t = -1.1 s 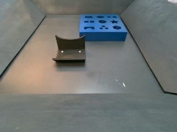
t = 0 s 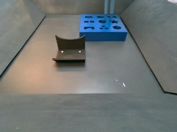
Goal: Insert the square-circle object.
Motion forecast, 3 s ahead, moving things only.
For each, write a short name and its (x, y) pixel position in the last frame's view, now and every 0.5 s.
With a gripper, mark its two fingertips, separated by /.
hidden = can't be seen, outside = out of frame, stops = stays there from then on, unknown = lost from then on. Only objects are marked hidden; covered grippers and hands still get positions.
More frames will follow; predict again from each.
light blue two-pronged square-circle peg: (110, 5) (113, 6) (113, 7) (112, 8) (112, 9) (113, 9) (114, 10)
robot gripper: outside outside outside (107, 2)/(118, 1) (107, 3)/(119, 2) (108, 4)/(120, 4) (109, 6)/(120, 5)

